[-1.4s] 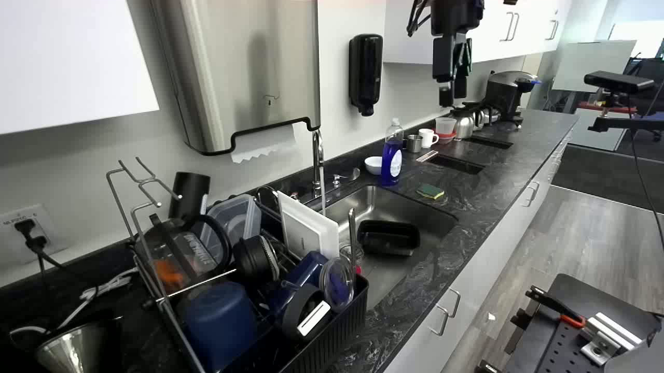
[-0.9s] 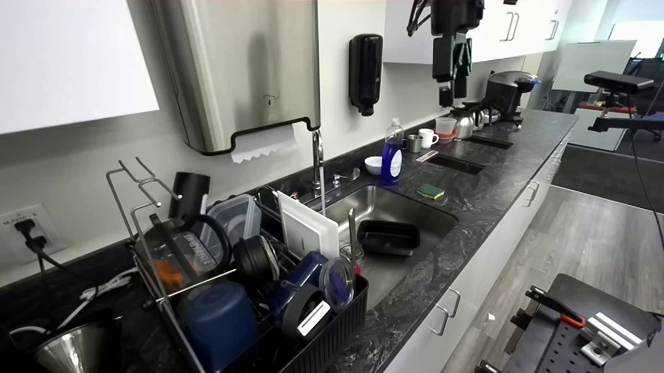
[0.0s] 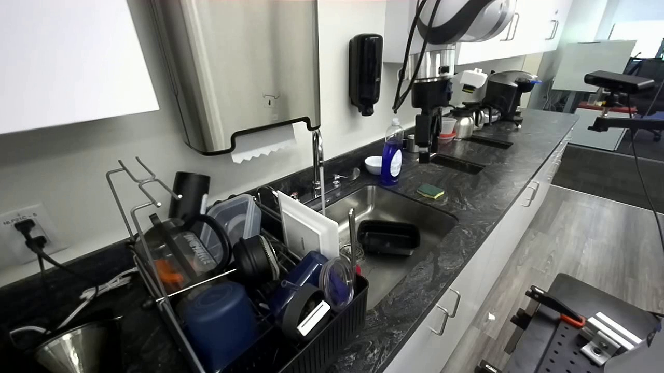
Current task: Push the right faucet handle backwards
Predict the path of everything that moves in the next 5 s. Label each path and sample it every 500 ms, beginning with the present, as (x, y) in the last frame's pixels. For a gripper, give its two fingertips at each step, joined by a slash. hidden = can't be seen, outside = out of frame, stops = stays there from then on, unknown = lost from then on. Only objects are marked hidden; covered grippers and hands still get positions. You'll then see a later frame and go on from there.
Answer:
gripper: (433, 151)/(426, 161) (417, 166)/(411, 175) (397, 155)/(390, 164) (397, 154)/(389, 163) (394, 172)/(388, 181) (376, 172)/(374, 181) (367, 172)/(366, 180) (363, 172)/(363, 180) (363, 173)/(363, 182) (358, 172)/(359, 181) (354, 171)/(355, 180)

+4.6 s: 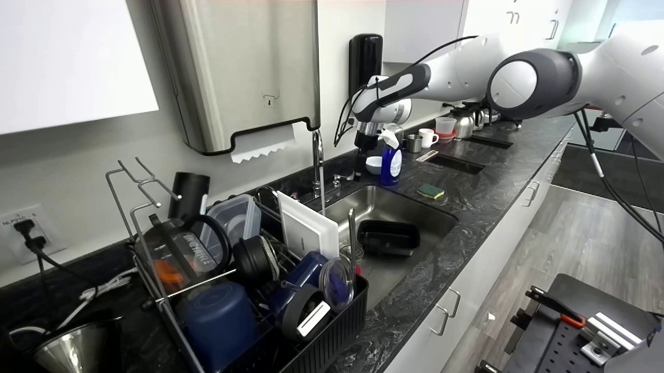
gripper: (357, 171)/(357, 180) (354, 171)/(355, 180) (355, 169)/(356, 179) (355, 168)/(356, 178) (355, 166)/(356, 176) (356, 161)/(356, 171) (370, 157)/(368, 167) (392, 163)/(391, 174) (398, 165)/(396, 175) stops

